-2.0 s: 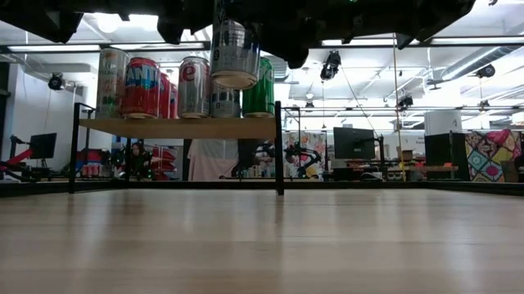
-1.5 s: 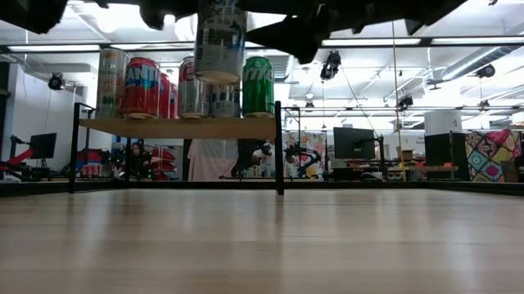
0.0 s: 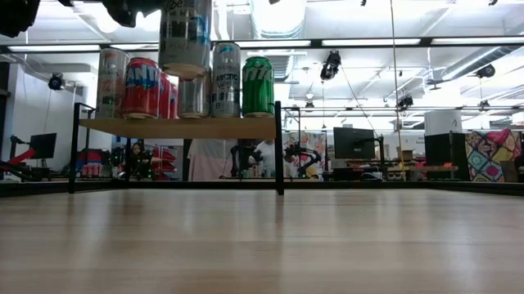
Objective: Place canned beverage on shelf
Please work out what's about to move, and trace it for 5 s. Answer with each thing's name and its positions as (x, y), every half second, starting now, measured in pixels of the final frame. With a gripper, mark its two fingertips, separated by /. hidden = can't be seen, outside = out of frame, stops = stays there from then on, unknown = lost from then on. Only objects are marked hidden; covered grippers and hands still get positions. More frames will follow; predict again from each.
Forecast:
slim silver and blue Celsius can: (186, 26) (185, 29) (188, 33) (203, 37) (213, 37) (216, 35) (206, 53) (213, 57) (220, 64) (224, 68) (224, 67)
robot's right gripper: outside outside outside outside outside/(220, 2) outside/(221, 6) (195, 10)/(209, 26) (199, 22)/(216, 35) (206, 32)/(224, 43) (211, 36)/(229, 46) (212, 37)/(230, 46)

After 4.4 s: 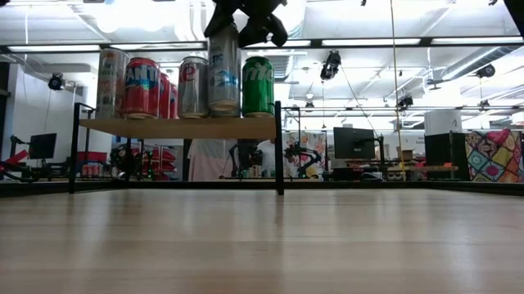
robot's left gripper: outside outside outside (174, 22)/(174, 15) (194, 49)/(196, 47) (213, 75)/(213, 75) (221, 84)/(221, 84) stops
robot's right gripper: (209, 35)/(227, 45) (211, 35)/(229, 45) (212, 38)/(230, 47) (213, 39)/(230, 48) (213, 41)/(231, 49) (213, 41)/(231, 50) (212, 41)/(231, 50) (213, 42)/(232, 52) (212, 46)/(234, 56) (211, 44)/(233, 55) (210, 42)/(231, 52)

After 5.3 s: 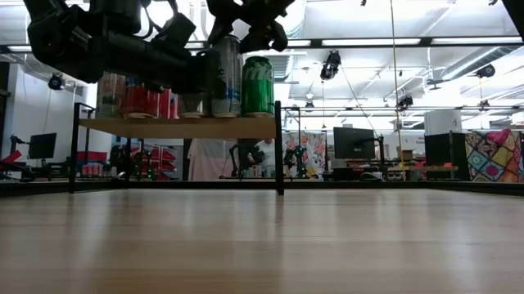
robot's left gripper: (223, 85)/(223, 85) (223, 85)/(223, 85) (224, 83)/(224, 83) (225, 83)/(225, 83) (225, 83)/(225, 83) (225, 83)/(225, 83) (225, 83)/(225, 83) (225, 82)/(225, 82) (205, 11)/(205, 11) outside (205, 12)/(205, 12)
robot's right gripper: (210, 42)/(231, 52) (209, 32)/(230, 42) (210, 20)/(231, 30) (225, 11)/(237, 17) (226, 21)/(226, 21) (228, 36)/(228, 36) (231, 40)/(231, 40) (230, 25)/(230, 25) (237, 26)/(237, 26) (237, 23)/(237, 23) (246, 26)/(246, 26)

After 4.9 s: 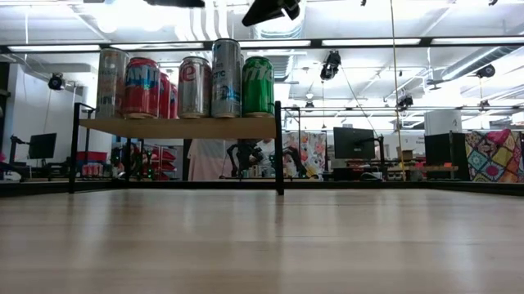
robot's left gripper: (200, 4)/(200, 4) (211, 36)/(211, 36) (214, 46)/(214, 46) (214, 48)/(214, 48) (214, 49)/(214, 49) (213, 49)/(213, 49) (212, 47)/(212, 47) (207, 34)/(207, 34) (209, 23)/(209, 23) stops
robot's right gripper: (242, 24)/(242, 24) (244, 29)/(244, 29) (237, 39)/(237, 39) (237, 39)/(237, 39) (237, 40)/(237, 40) (238, 41)/(238, 41) (238, 40)/(238, 40) (239, 33)/(239, 33) (233, 24)/(233, 24) (229, 38)/(229, 38) (237, 44)/(237, 44)

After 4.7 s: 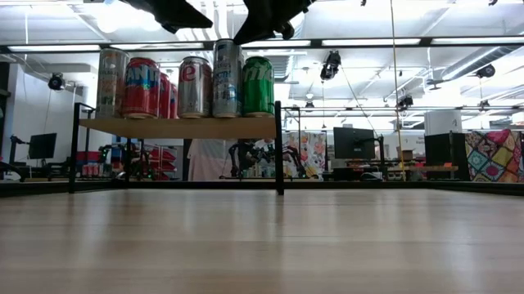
robot's left gripper: (209, 26)/(209, 26) (209, 30)/(209, 30) (207, 36)/(207, 36) (207, 36)/(207, 36) (206, 33)/(206, 33) (194, 1)/(194, 1) outside (144, 64)/(144, 64) (146, 69)/(146, 69) stops
robot's right gripper: (234, 42)/(234, 42) (238, 44)/(238, 44) (230, 40)/(230, 40) (232, 44)/(232, 44) (242, 31)/(242, 31) (252, 24)/(252, 24) (263, 8)/(263, 8) (265, 12)/(265, 12) stops

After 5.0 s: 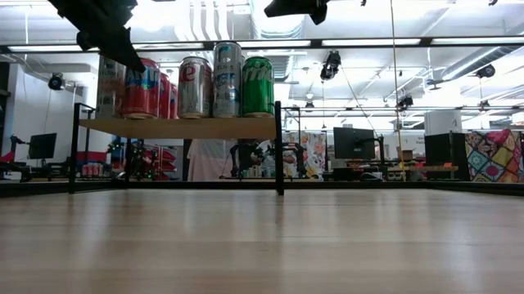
robot's left gripper: (143, 70)/(143, 70) (141, 71)/(141, 71) (148, 12)/(148, 12) outside (131, 38)/(131, 38) (129, 52)/(129, 52) (130, 59)/(130, 59) (125, 59)/(125, 59) (127, 58)/(127, 58) (121, 50)/(121, 50) (115, 51)/(115, 51)

